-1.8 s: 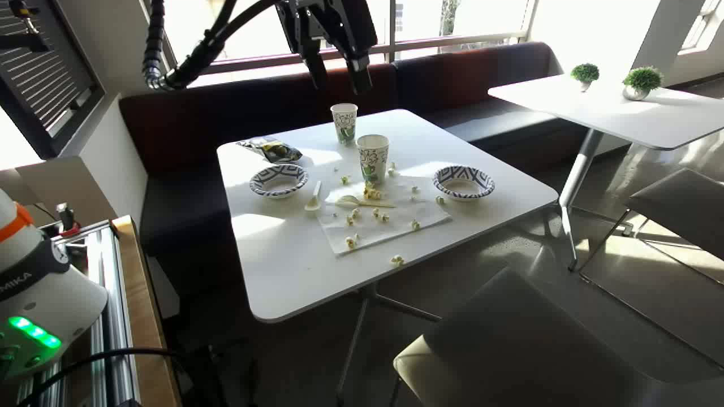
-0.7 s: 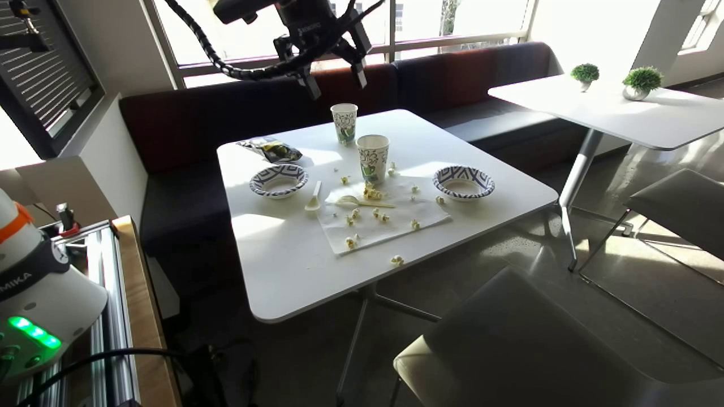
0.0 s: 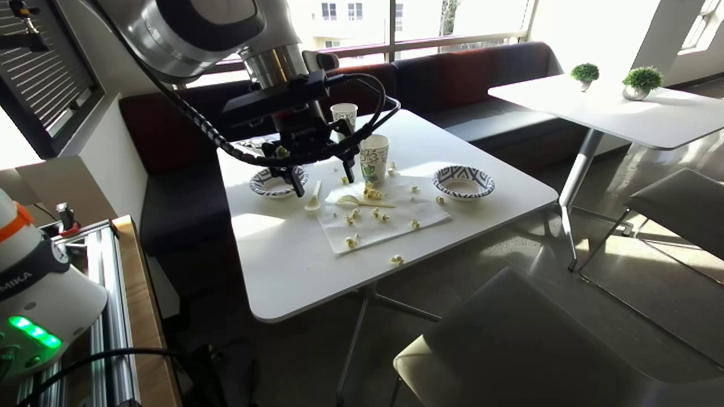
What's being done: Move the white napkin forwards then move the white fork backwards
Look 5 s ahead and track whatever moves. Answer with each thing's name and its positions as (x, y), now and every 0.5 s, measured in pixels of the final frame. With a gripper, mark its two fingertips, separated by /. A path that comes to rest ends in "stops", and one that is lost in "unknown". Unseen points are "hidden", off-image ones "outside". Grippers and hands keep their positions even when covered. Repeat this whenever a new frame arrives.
gripper: (351, 180)/(305, 194) (353, 180)/(307, 195) (359, 163)/(320, 186) (354, 146)/(321, 173) (354, 172)/(324, 196) (356, 178)/(326, 201) (344, 187)/(312, 206) (336, 205)/(304, 222) (344, 210)/(319, 227) (351, 200)/(328, 218) (351, 194)/(328, 212)

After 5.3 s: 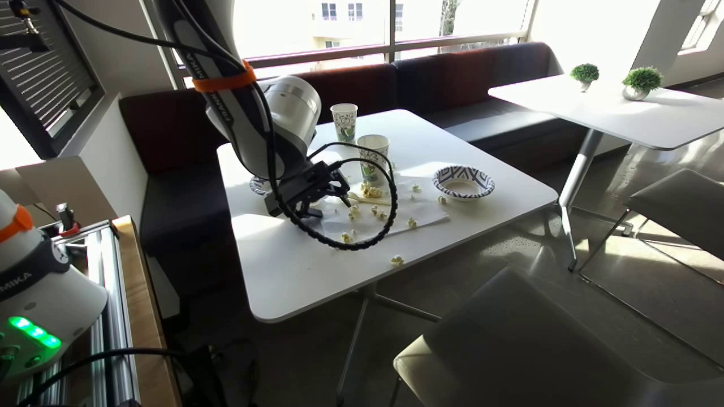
white napkin: (376, 214) (369, 215) (353, 216) (328, 216) (305, 228) (307, 253) (328, 275) (338, 260) (336, 247) (333, 238) (333, 236)
white plastic fork: (365, 200) (362, 201) (350, 202) (329, 203) (303, 214) (302, 234) (325, 252) (338, 239) (337, 227) (335, 219) (335, 218)
popcorn piece: (347, 237) (339, 240) (318, 239) (290, 237) (248, 248) (239, 266) (249, 275) (267, 261) (270, 245) (269, 238) (269, 236)
popcorn piece: (412, 223) (405, 226) (388, 230) (361, 232) (326, 249) (316, 281) (327, 306) (340, 291) (332, 277) (330, 266) (329, 263)
popcorn piece: (414, 189) (412, 191) (401, 194) (383, 196) (360, 210) (368, 239) (389, 263) (400, 253) (396, 246) (392, 238) (391, 236)
popcorn piece: (397, 260) (397, 260) (397, 260) (397, 260) (397, 260) (398, 260) (400, 261) (384, 356) (343, 375) (337, 378) (337, 378)
gripper: (348, 203)/(325, 219) (344, 210)/(319, 223) (333, 209)/(304, 220) (310, 208)/(279, 215) (287, 220)/(256, 223) (291, 242)/(258, 238) (307, 250)/(282, 245) (322, 234)/(299, 232) (316, 219)/(295, 218) (315, 210)/(295, 211) (312, 188)/(277, 191)

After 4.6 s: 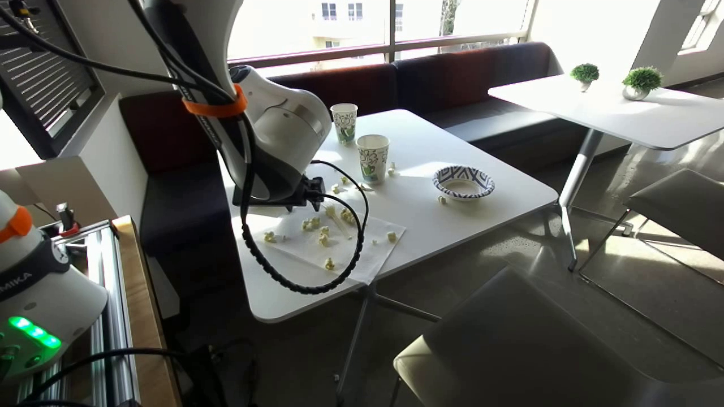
gripper: (317, 208)/(293, 209) (306, 185)/(269, 190) (262, 232)/(214, 240) (276, 260)/(229, 271) (276, 261)/(229, 271) (290, 259)/(244, 271) (328, 221)/(284, 239) (340, 191)/(308, 202) (341, 197)/(316, 203) (331, 206)/(325, 208) (331, 207)/(322, 210)

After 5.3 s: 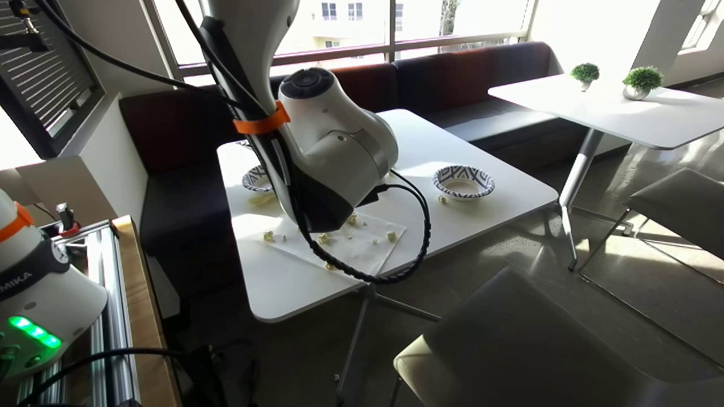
white plastic fork: (335, 218) (335, 218) hidden hidden hidden hidden hidden hidden (379, 187) (379, 182) (384, 175)
gripper: (329, 209)/(322, 211) (335, 211)/(327, 214) (338, 208)/(331, 211) (338, 209)/(329, 212) (336, 208)/(326, 212) (335, 212)/(324, 216) (333, 213)/(328, 215) (340, 193)/(335, 194) (380, 181)/(375, 181) (385, 178)/(380, 179) (383, 166)/(378, 167)

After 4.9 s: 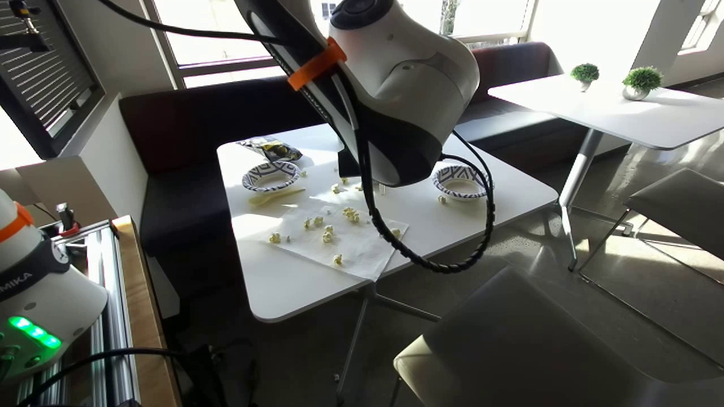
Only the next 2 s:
white plastic fork: (380, 175) (395, 173) (408, 190) (413, 199) (414, 200)
gripper: (383, 171)/(378, 171) (393, 170)/(388, 171) (407, 187)/(402, 187) (409, 191)/(396, 192) (422, 202)/(382, 202)

